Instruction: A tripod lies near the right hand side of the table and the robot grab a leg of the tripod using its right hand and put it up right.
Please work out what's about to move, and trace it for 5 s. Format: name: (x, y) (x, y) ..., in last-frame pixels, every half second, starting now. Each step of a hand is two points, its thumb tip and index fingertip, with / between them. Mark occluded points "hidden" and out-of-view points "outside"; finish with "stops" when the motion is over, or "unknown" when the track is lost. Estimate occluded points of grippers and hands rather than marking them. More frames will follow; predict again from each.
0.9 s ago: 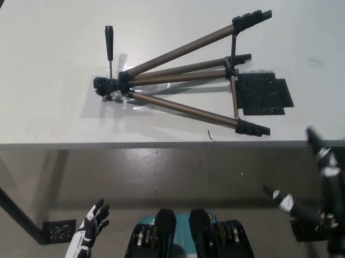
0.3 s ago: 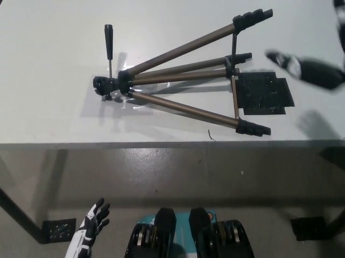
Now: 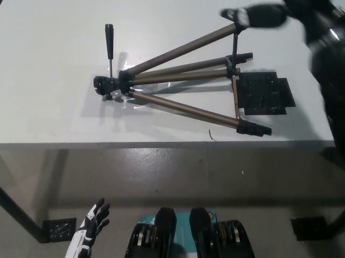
bronze and black tripod: (188, 75) (188, 75) (188, 75) (207, 71) (205, 69) (194, 54) (191, 17) (204, 10) (201, 29) (193, 33) (192, 33)
left robot hand: (103, 198)/(109, 204) (104, 201)/(110, 207) (105, 200)/(111, 206) (104, 200)/(110, 206) (105, 201)/(111, 207) (106, 202)/(111, 208) (109, 204)/(114, 210) (109, 207)/(114, 214) stops
right robot hand: (221, 13)/(264, 0) (172, 32)/(186, 0) (195, 74)/(176, 30) (215, 61)/(202, 40) (217, 54)/(206, 43) (217, 40)/(206, 29) (237, 8)/(237, 5) (245, 0)/(250, 0) (232, 35)/(237, 23) (222, 50)/(248, 29) (206, 60)/(238, 23)

